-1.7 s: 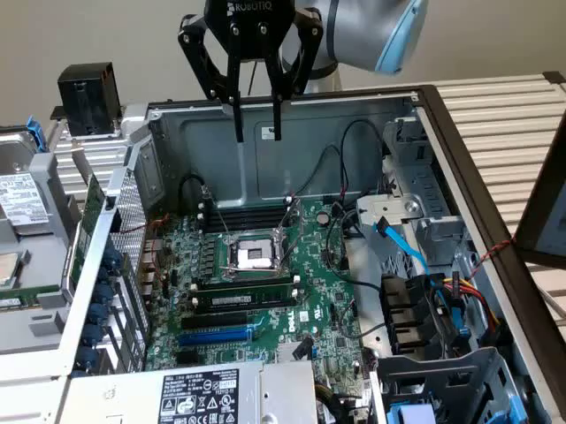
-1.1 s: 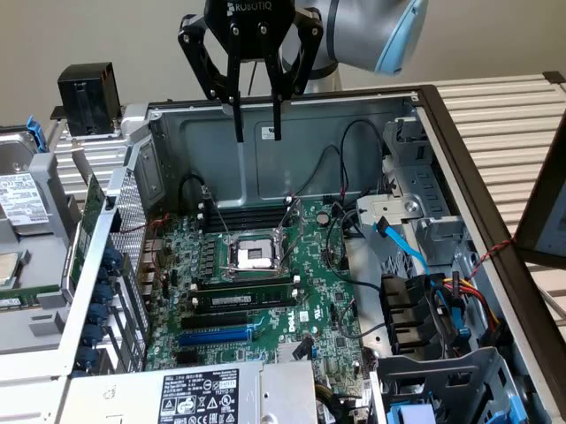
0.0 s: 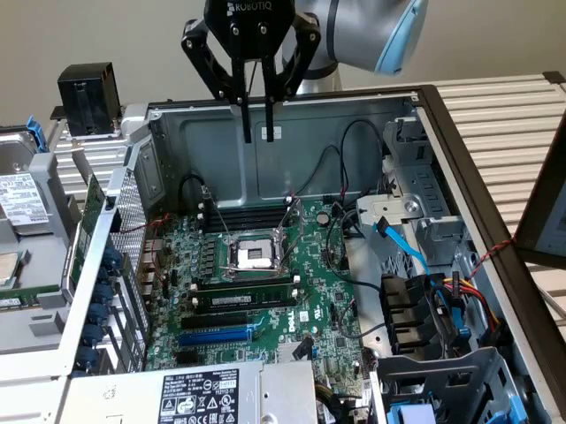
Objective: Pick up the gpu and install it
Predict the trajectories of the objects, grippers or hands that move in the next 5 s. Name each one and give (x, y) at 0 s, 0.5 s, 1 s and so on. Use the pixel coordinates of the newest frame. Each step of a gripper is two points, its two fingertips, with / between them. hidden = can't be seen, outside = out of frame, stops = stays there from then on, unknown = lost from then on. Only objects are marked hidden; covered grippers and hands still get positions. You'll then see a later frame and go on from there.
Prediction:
gripper: (297, 149)/(271, 151) (286, 150)/(281, 150) (284, 150)/(283, 150) (284, 150)/(283, 150) (281, 150)/(280, 150) (279, 151)/(278, 151) (259, 152)/(258, 152) (240, 153)/(240, 153) (217, 155)/(217, 155) (193, 157)/(192, 158) (169, 160)/(168, 160)

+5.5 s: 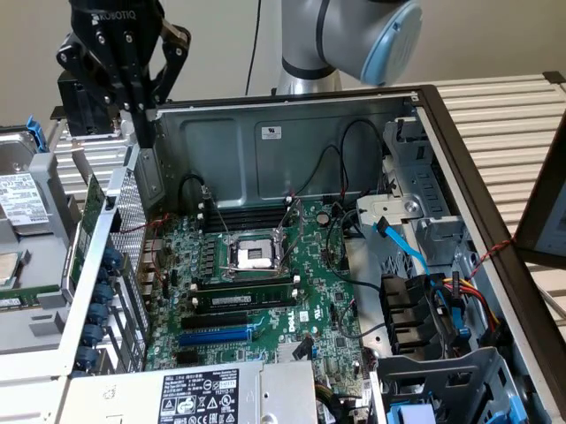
gripper: (144, 162)/(144, 162) (120, 164)/(120, 164) (97, 165)/(96, 165) (73, 167)/(73, 167) (50, 169)/(50, 169) (28, 170)/(27, 170) (6, 172)/(6, 172) outside stops

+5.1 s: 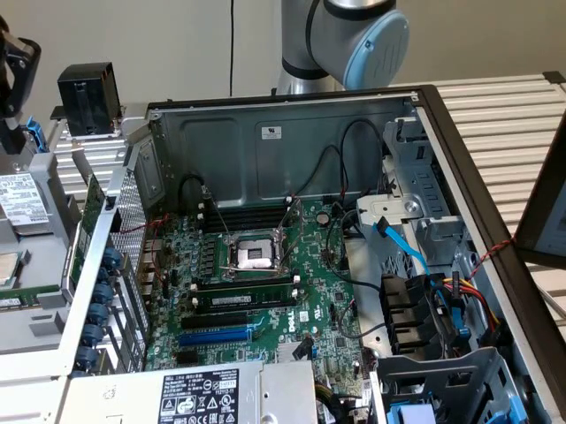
gripper: outside outside (2, 168)/outside (8, 165)/outside (6, 164)/outside (11, 171)/outside (14, 179)/outside (14, 191)/outside (13, 201)/outside (17, 206)/outside (22, 213)/outside

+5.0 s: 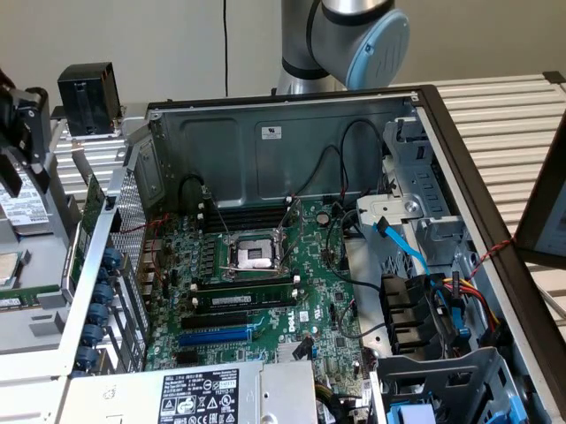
gripper: (22, 213)/outside (29, 220)/outside (37, 226)/outside (41, 229)/(3, 234) (46, 232)/(8, 237) (48, 237)/(12, 243) (51, 245)/(14, 251) (55, 251)/(19, 256) (59, 255)/(23, 261) (66, 259)/(32, 264) (71, 260)/(37, 265)

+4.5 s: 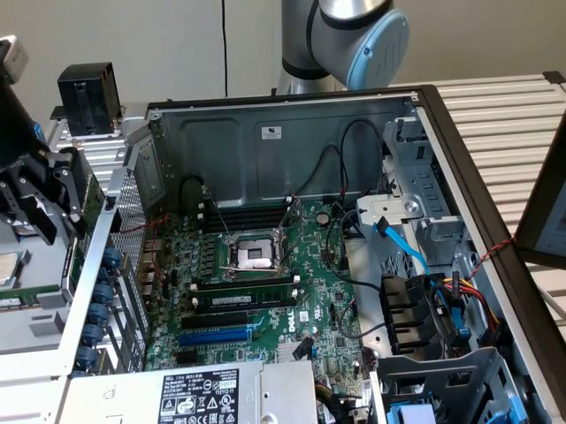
gripper: (66, 259)/(32, 264) (71, 260)/(37, 265) (72, 264)/(38, 269) (77, 264)/(44, 270) (77, 264)/(44, 271) (78, 265)/(44, 272) (79, 267)/(45, 275) (81, 273)/(48, 280) stops

